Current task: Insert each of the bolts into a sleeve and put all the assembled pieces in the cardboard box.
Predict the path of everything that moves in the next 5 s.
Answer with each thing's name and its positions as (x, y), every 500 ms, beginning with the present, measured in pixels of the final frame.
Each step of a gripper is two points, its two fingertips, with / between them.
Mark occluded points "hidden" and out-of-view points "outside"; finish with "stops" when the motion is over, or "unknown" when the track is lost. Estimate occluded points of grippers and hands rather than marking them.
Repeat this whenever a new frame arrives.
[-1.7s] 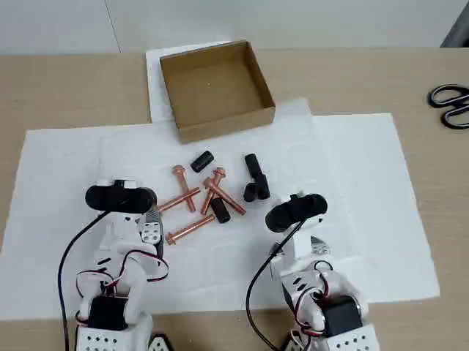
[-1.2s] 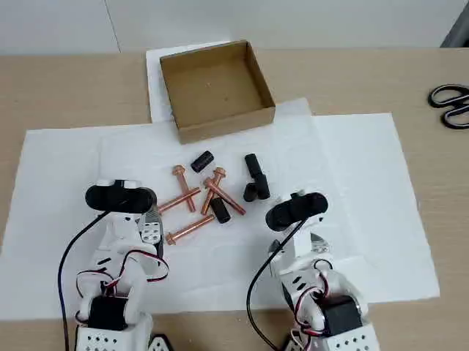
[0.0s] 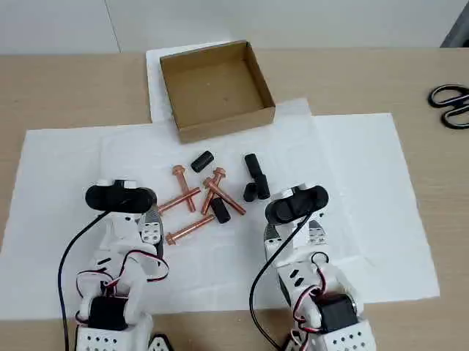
left gripper: (142, 192)/(148, 192) (132, 192)/(138, 193) (129, 190)/(135, 190) (130, 186)/(137, 186) (124, 192)/(130, 191) (114, 200)/(121, 199) stops
right gripper: (272, 203)/(299, 195) (270, 206)/(296, 196) (265, 200)/(291, 190) (259, 188)/(285, 179) (251, 167)/(276, 160) (242, 153)/(265, 148) (243, 157)/(264, 153) (242, 161)/(263, 156) (241, 167)/(261, 161) (241, 170)/(258, 164) (243, 168)/(257, 163)

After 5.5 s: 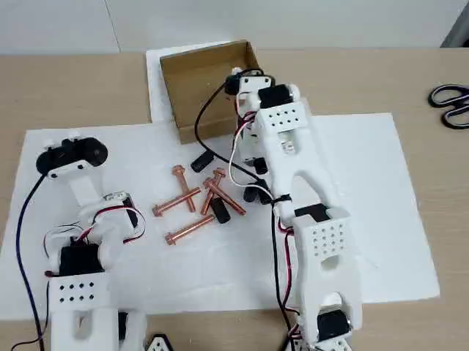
black sleeve: (259, 163) (262, 156) (267, 154) (274, 170) (280, 184) hidden (265, 153) (271, 156) (287, 162) (293, 169) (292, 172)
left gripper: (114, 200)/(121, 199) (114, 200)/(121, 199) (114, 200)/(121, 199) (121, 200)/(127, 199) (131, 199)/(137, 199) (143, 198)/(149, 198) (143, 196)/(149, 197) (143, 195)/(150, 195) (143, 190)/(151, 188) (159, 195)/(168, 192) (171, 193)/(186, 191)
right gripper: (251, 162)/(265, 158) (255, 155)/(269, 151) (260, 154)/(274, 150) (267, 169)/(282, 166) (270, 181)/(287, 177) (262, 166)/(278, 162) (256, 153)/(273, 149) (261, 153)/(279, 149) (277, 156)/(295, 152) (283, 163)/(301, 158) (283, 166)/(300, 162)

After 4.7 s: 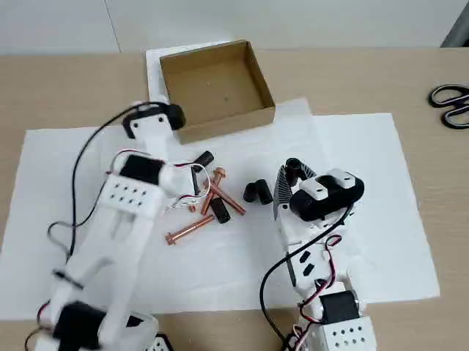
copper bolt: (177, 201) (177, 201) (177, 201) (177, 201) (177, 201) (177, 201) (178, 203) (179, 207) (180, 206) (176, 190) (159, 184)
left gripper: (169, 199)/(180, 197) (172, 189)/(190, 186) (153, 199)/(166, 193) (154, 205)/(165, 196) (152, 208)/(161, 194) (158, 216)/(166, 195) (168, 214)/(174, 197) (169, 211)/(173, 200) (169, 207)/(173, 198) (165, 193)/(169, 184) (147, 190)/(156, 179)
right gripper: (283, 166)/(300, 162) (283, 166)/(300, 162) (283, 168)/(300, 163) (281, 174)/(300, 170) (281, 174)/(300, 170) (281, 174)/(300, 170) (281, 174)/(300, 170) (286, 173)/(304, 170) (288, 173)/(306, 170) (287, 173)/(305, 170) (282, 174)/(300, 171)

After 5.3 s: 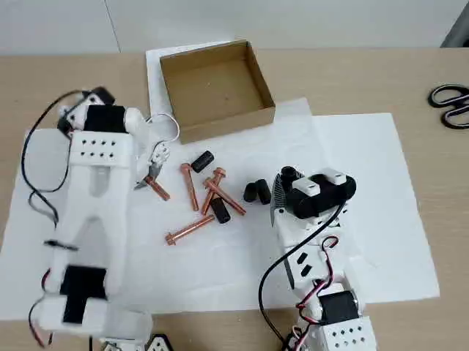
black sleeve: (289, 179) (286, 180) (282, 181) (273, 175) (264, 170) (249, 171) (236, 176) (236, 177) (236, 179) stops
copper bolt: (149, 181) (133, 159) (122, 137) (138, 130) (154, 122) (167, 126) (176, 139) (186, 141) (198, 138) (210, 136) (217, 134)
left gripper: (136, 189)/(149, 176) (126, 160)/(138, 154) (119, 141)/(136, 136) (134, 132)/(151, 127) (148, 124)/(166, 119) (159, 127)/(180, 121) (168, 143)/(193, 135) (179, 145)/(203, 140) (191, 141)/(213, 137) (203, 136)/(223, 134) (210, 133)/(229, 132)
right gripper: (278, 175)/(297, 171) (276, 175)/(294, 172) (271, 177)/(289, 173) (262, 172)/(280, 166) (253, 168)/(271, 159) (238, 170)/(256, 159) (224, 176)/(242, 164) (224, 177)/(242, 164) (224, 178)/(241, 166) stops

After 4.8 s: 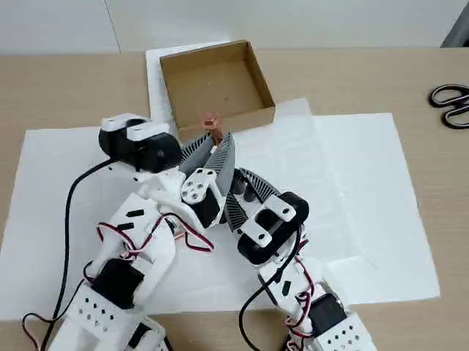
copper bolt: (217, 135) (218, 134) (215, 142) (217, 153) (220, 155) (221, 155) (220, 155) (221, 157) (225, 162) (228, 172) (231, 173)
left gripper: (210, 133)/(229, 132) (211, 133)/(231, 132) (206, 142)/(228, 140) (207, 152)/(231, 150) (210, 152)/(234, 150) (210, 151)/(234, 150) (209, 151)/(233, 149) (211, 152)/(234, 151) (215, 156)/(237, 156) (219, 163)/(240, 165) (222, 160)/(242, 167)

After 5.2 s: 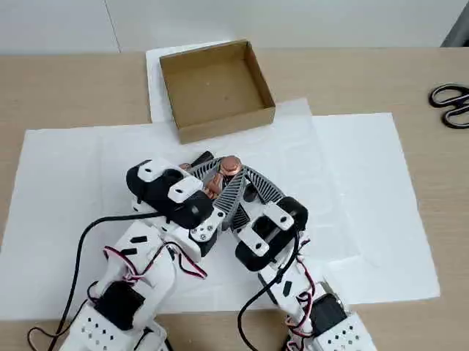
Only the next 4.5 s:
black sleeve: (236, 178) (235, 179) (235, 180) (232, 184) (233, 181) (235, 177) (265, 163) (270, 131) hidden hidden
copper bolt: (232, 173) (235, 179) (235, 179) (231, 183) (233, 181) (236, 178) (266, 165) (272, 134) hidden hidden
left gripper: (223, 159)/(243, 167) (225, 168)/(245, 177) (222, 160)/(242, 171) (201, 138)/(222, 144) (175, 124)/(191, 128) (149, 110)/(160, 111) (110, 125)/(116, 126) (118, 134)/(123, 135) (121, 147)/(127, 148) (127, 159)/(132, 159)
right gripper: (224, 178)/(243, 165) (224, 179)/(243, 166) (224, 180)/(242, 166) (219, 184)/(235, 170) (220, 180)/(237, 166) (222, 177)/(239, 162) (253, 160)/(271, 149) (258, 131)/(278, 121) (239, 87)/(258, 79) (222, 63)/(240, 56)

